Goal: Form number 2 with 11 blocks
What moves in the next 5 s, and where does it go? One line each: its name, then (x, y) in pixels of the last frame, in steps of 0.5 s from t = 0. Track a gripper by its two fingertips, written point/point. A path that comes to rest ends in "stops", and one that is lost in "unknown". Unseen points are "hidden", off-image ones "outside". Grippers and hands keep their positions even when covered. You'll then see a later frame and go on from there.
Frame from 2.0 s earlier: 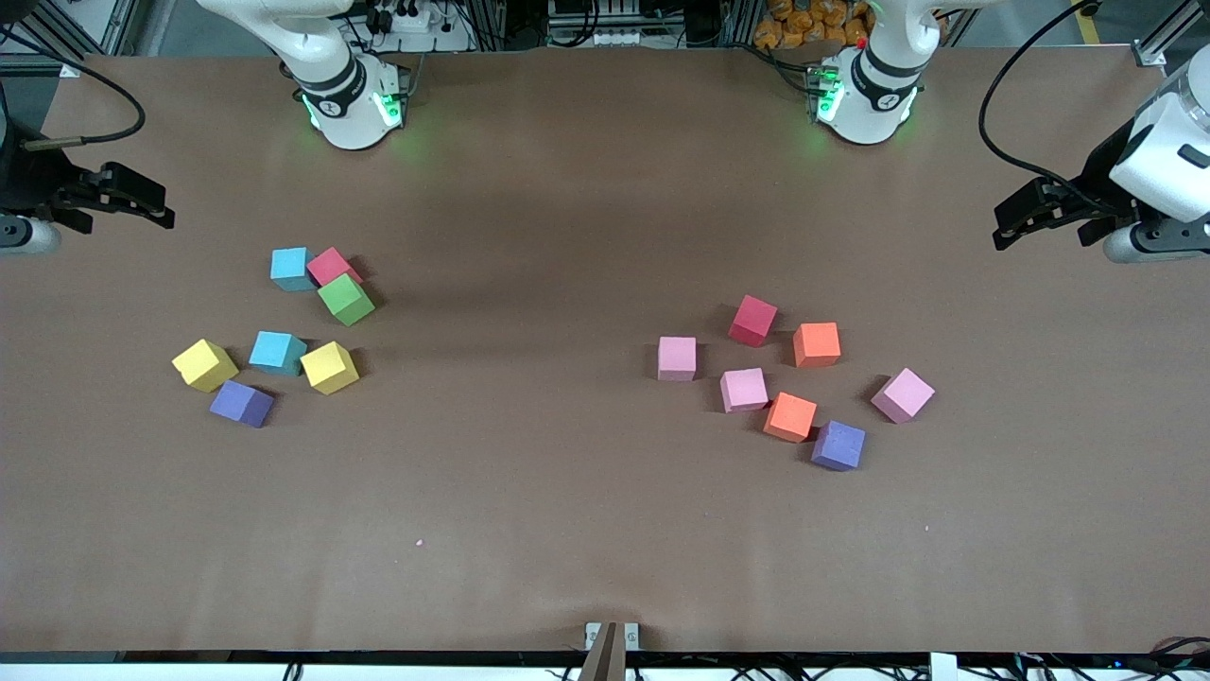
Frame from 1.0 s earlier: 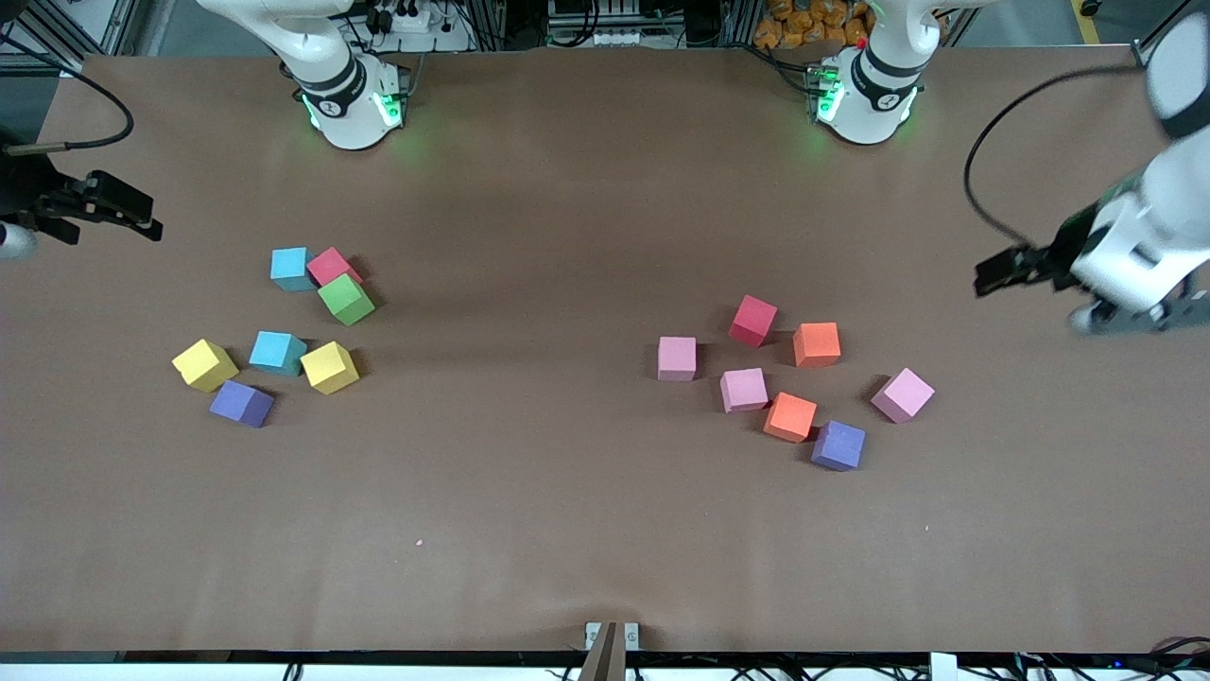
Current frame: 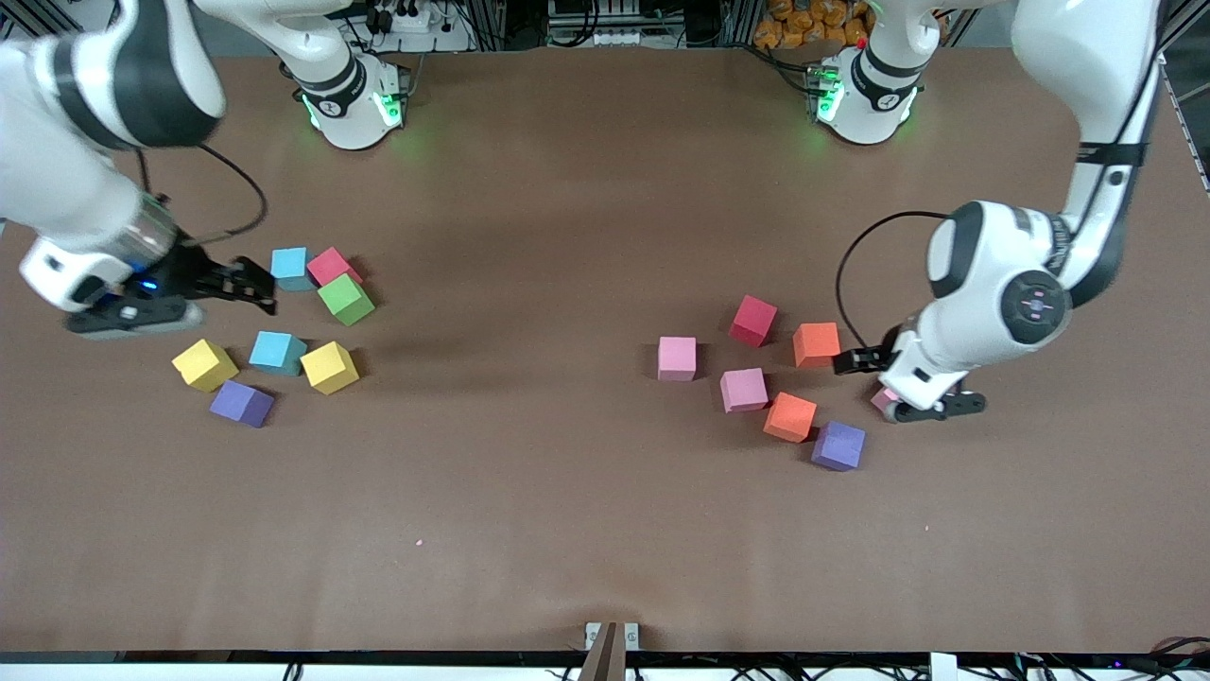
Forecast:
orange block: (817, 344) (817, 344) (817, 344) (817, 344) (819, 357) (761, 335) (663, 285) (601, 252) (580, 247) (567, 243) (567, 239)
robot's left gripper: (845, 371)/(898, 364) (790, 353)/(838, 346) (791, 347)/(839, 341) (791, 340)/(839, 337) (801, 350)/(832, 348) (750, 326)/(782, 324) (639, 272)/(671, 270) (571, 249)/(601, 249) (556, 236)/(585, 237) (552, 236)/(580, 235) (536, 237)/(583, 235)
robot's right gripper: (203, 317)/(268, 309) (267, 354)/(325, 343) (293, 379)/(347, 364) (296, 389)/(346, 373) (304, 378)/(352, 362) (310, 380)/(357, 363) (308, 385)/(349, 368) (316, 385)/(346, 372) (302, 369)/(333, 356) (302, 370)/(334, 356) (305, 359)/(337, 345)

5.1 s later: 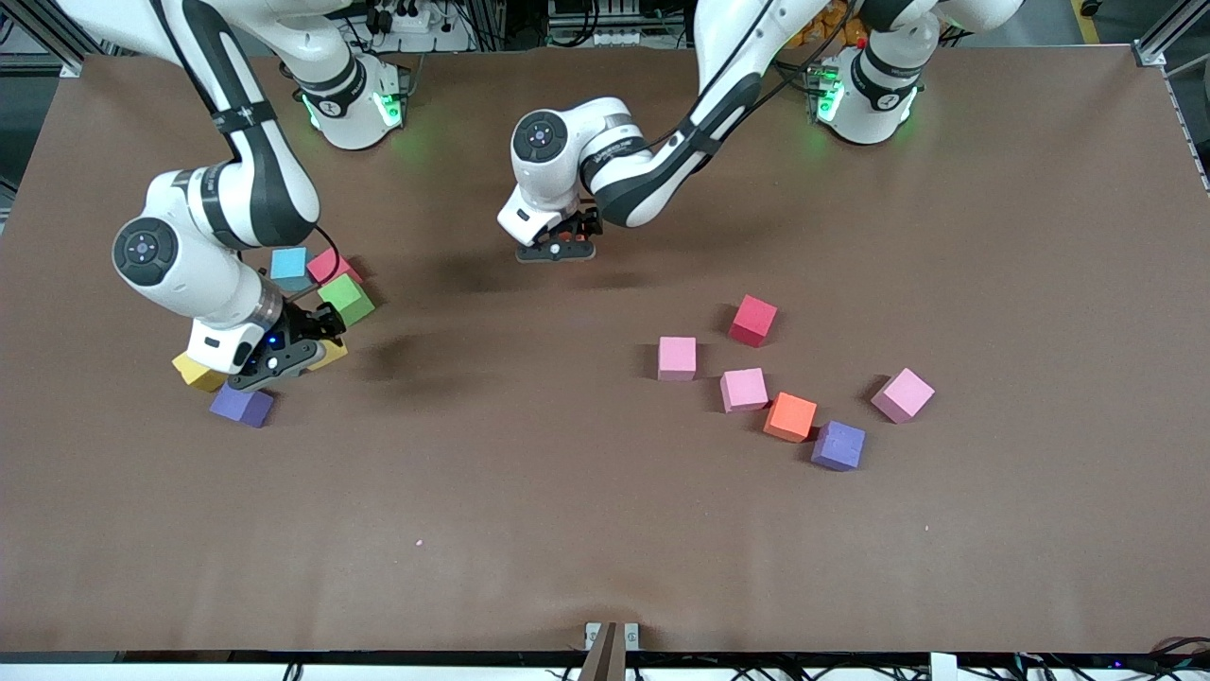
yellow block: (321, 346) (377, 311) (443, 275) (489, 240) (510, 239) (530, 238) stops
robot's left gripper: (535, 240)/(583, 238) (602, 321)/(655, 309) (658, 356)/(710, 349) (667, 370)/(717, 362) (731, 414)/(781, 398) (726, 409)/(777, 394) (717, 398)/(767, 383) (673, 369)/(724, 361) (664, 361)/(715, 358) (659, 364)/(709, 363) (655, 361)/(705, 360)
robot's right gripper: (306, 356)/(337, 342) (364, 320)/(393, 300) (435, 288)/(452, 261) (494, 254)/(502, 227) (514, 251)/(520, 225) (532, 252)/(537, 227) (536, 252)/(540, 226) (539, 253)/(543, 227) (539, 253)/(543, 227) (539, 258)/(544, 228) (535, 263)/(542, 222)

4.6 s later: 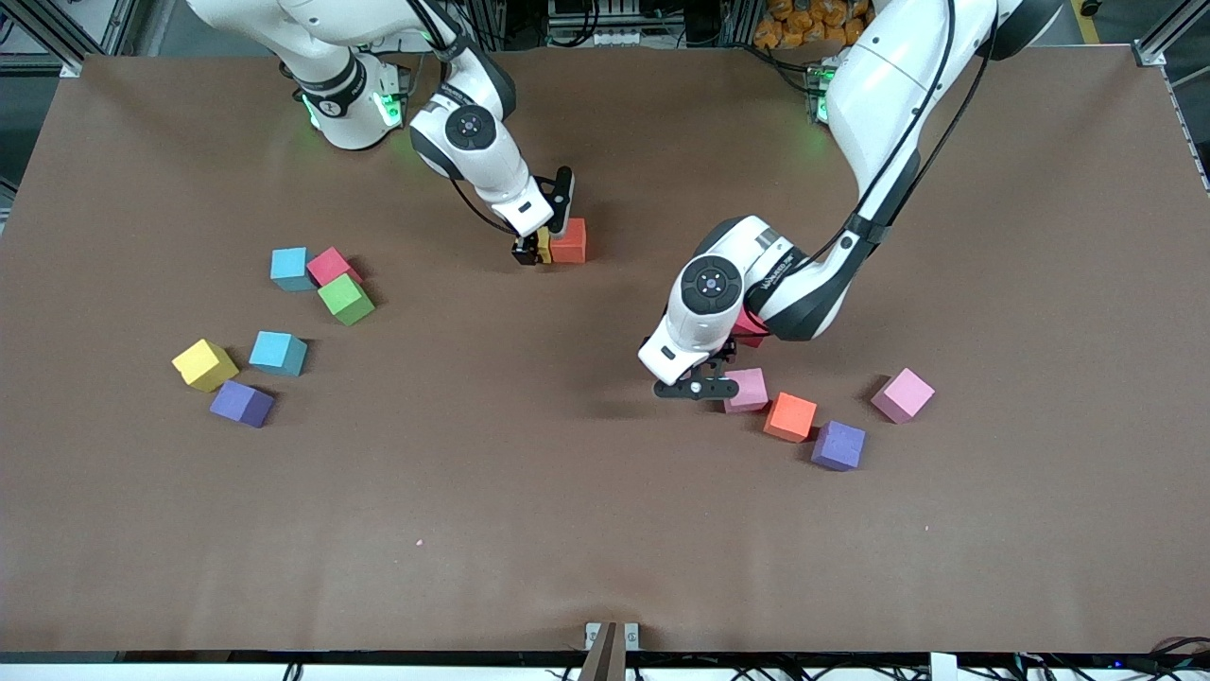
green block: (346, 299) (346, 299) (346, 299) (346, 299) (346, 299) (346, 299) (348, 299) (351, 299) (349, 300) (360, 301) (380, 302)
robot's left gripper: (658, 363)/(709, 363) (654, 362)/(705, 360) (656, 367)/(706, 365) (654, 361)/(703, 359) (657, 362)/(696, 359) (660, 368)/(688, 358) (644, 347)/(665, 325) (615, 269)/(625, 242) (612, 262)/(612, 235) (606, 253)/(604, 227) (597, 239)/(597, 213)
robot's right gripper: (537, 260)/(543, 227) (532, 262)/(540, 221) (505, 254)/(516, 212) (381, 302)/(416, 263) (312, 316)/(356, 284) (316, 311)/(359, 285) (325, 313)/(365, 285) (339, 310)/(375, 284) (343, 313)/(367, 296) (334, 315)/(359, 296) (372, 314)/(395, 293)

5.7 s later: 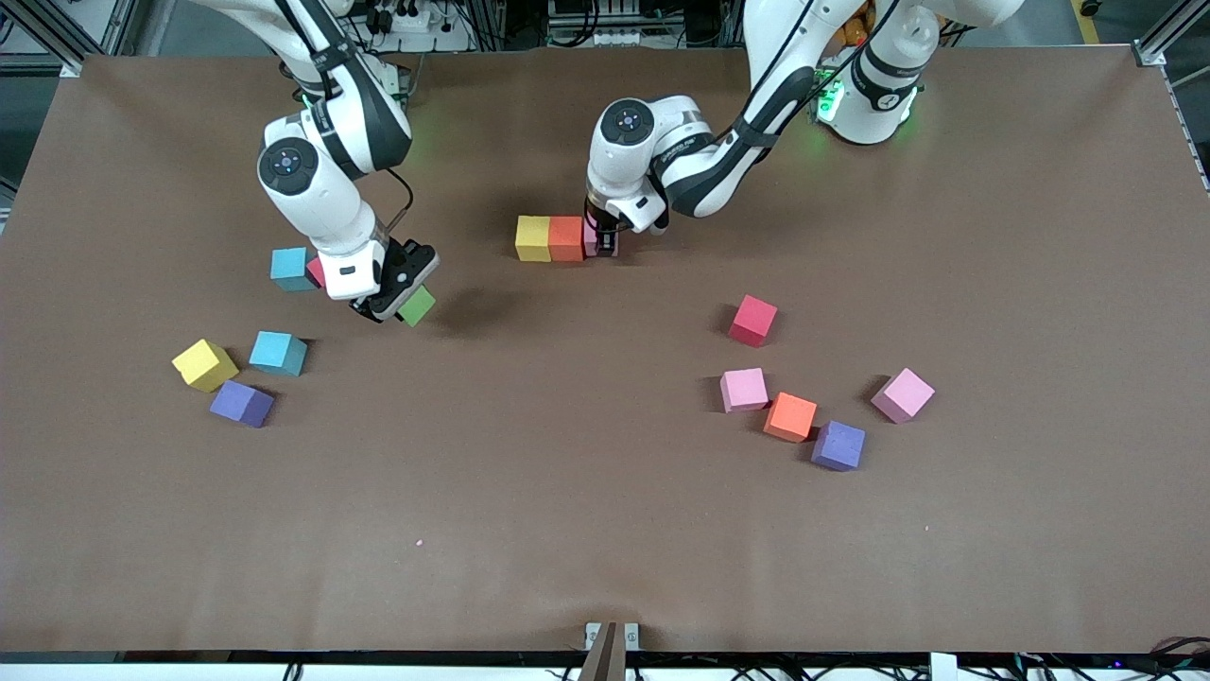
green block: (410, 303) (412, 303) (412, 303) (412, 303) (422, 301) (466, 291) (510, 281) (561, 275) hidden hidden hidden
robot's left gripper: (600, 250)/(599, 225) (599, 253)/(598, 227) (599, 261)/(599, 236) (596, 257)/(596, 232) (598, 262)/(599, 222) (599, 261)/(600, 219) (641, 294)/(638, 249) (738, 369)/(733, 320) (766, 371)/(775, 324) (755, 329)/(775, 286) (758, 331)/(776, 289)
robot's right gripper: (399, 317)/(420, 293) (401, 318)/(423, 294) (401, 317)/(423, 293) (402, 317)/(423, 293) (405, 316)/(427, 291) (440, 304)/(465, 283) (486, 293)/(516, 279) (545, 280)/(576, 276) (565, 289)/(596, 287) (575, 286)/(605, 285) (580, 282)/(609, 282)

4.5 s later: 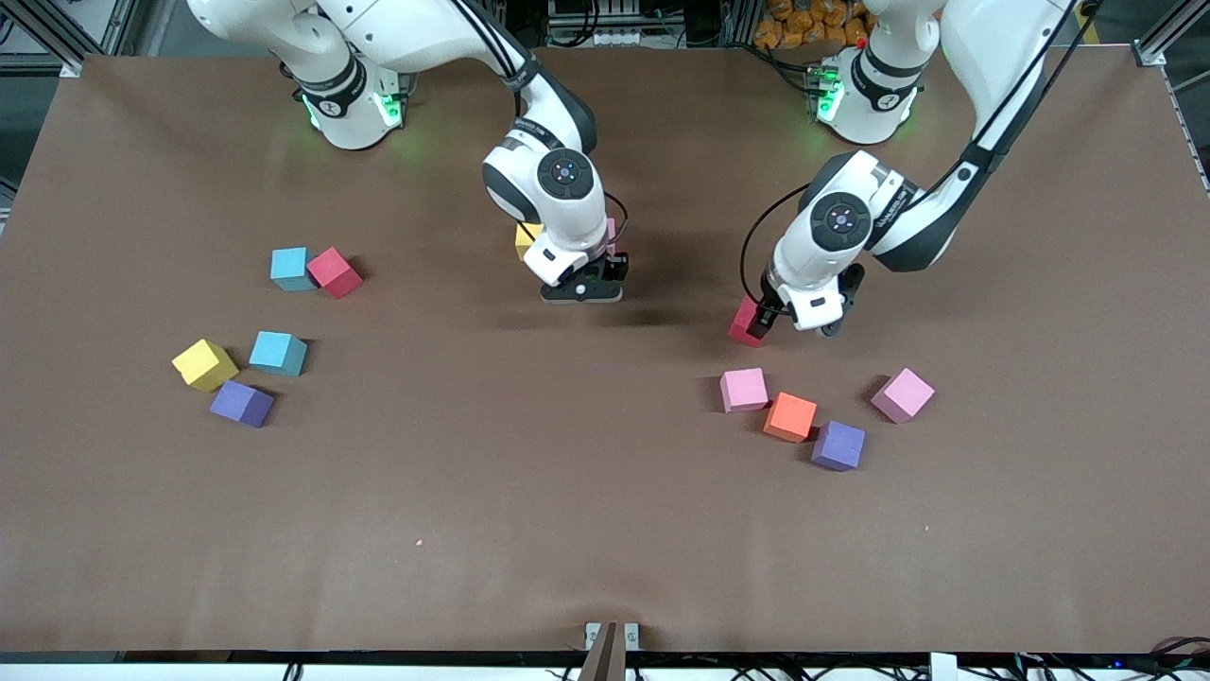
red block: (752, 320) (752, 320) (752, 320) (754, 321) (754, 322) (754, 322) (754, 322) (758, 330) (724, 329) hidden hidden
robot's left gripper: (755, 329)/(775, 286) (758, 331)/(776, 289) (747, 328)/(765, 286) (746, 332)/(763, 291) (749, 338)/(764, 296) (748, 339)/(760, 296) (746, 337)/(758, 295) (751, 338)/(758, 311) (723, 341)/(733, 315) (655, 322)/(676, 303) (635, 334)/(663, 320)
robot's right gripper: (575, 286)/(605, 285) (580, 282)/(609, 282) (582, 283)/(611, 283) (579, 283)/(608, 282) (580, 281)/(610, 280) (582, 279)/(611, 278) (575, 277)/(619, 277) (570, 277)/(619, 278) (501, 282)/(557, 285) (361, 302)/(419, 291) (273, 325)/(329, 313)

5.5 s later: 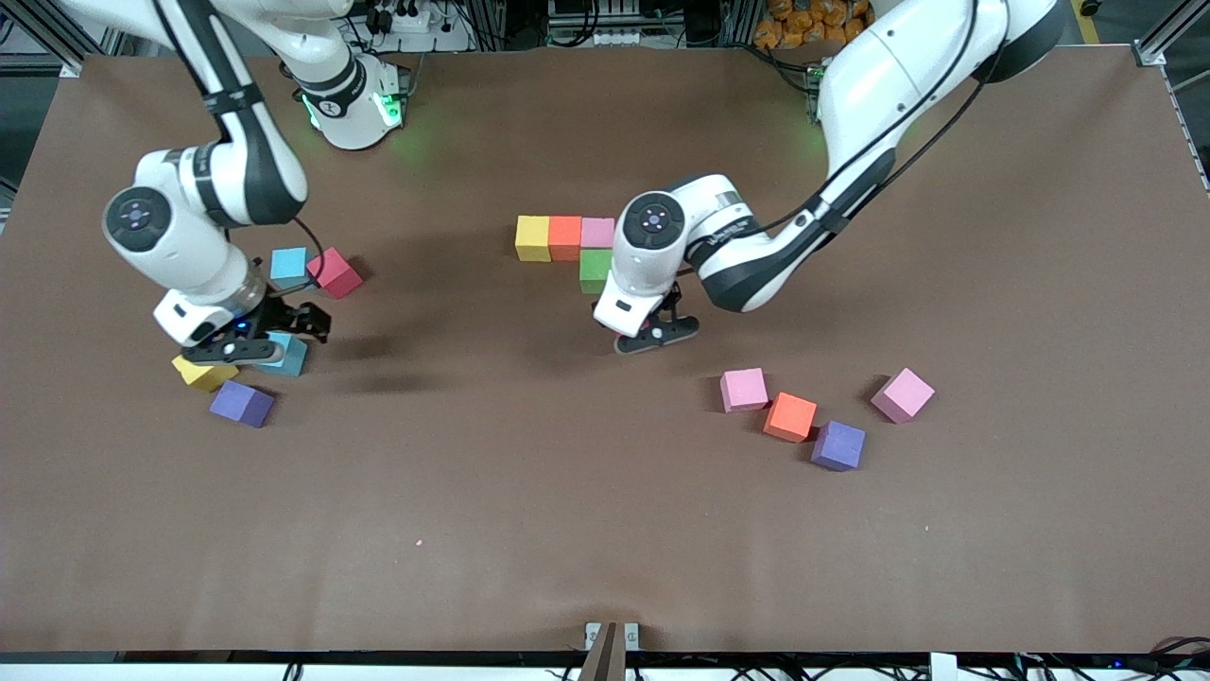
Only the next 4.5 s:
light blue block: (278, 354) (278, 354) (278, 354) (278, 354) (291, 363) (322, 372) (373, 359) (451, 329) (505, 304) (531, 310)
robot's left gripper: (616, 325)/(645, 316) (592, 313)/(621, 307) (584, 302)/(613, 296) (584, 301)/(612, 296) (580, 298)/(612, 292) (585, 328)/(634, 314) (689, 382)/(735, 357) (753, 407)/(796, 379) (730, 403)/(773, 380) (725, 400)/(769, 380)
robot's right gripper: (264, 341)/(317, 339) (225, 345)/(274, 351) (248, 352)/(294, 358) (257, 350)/(296, 356) (275, 359)/(302, 361) (307, 370)/(336, 366) (359, 367)/(386, 350) (436, 338)/(456, 314) (500, 308)/(510, 282) (524, 323)/(530, 299)

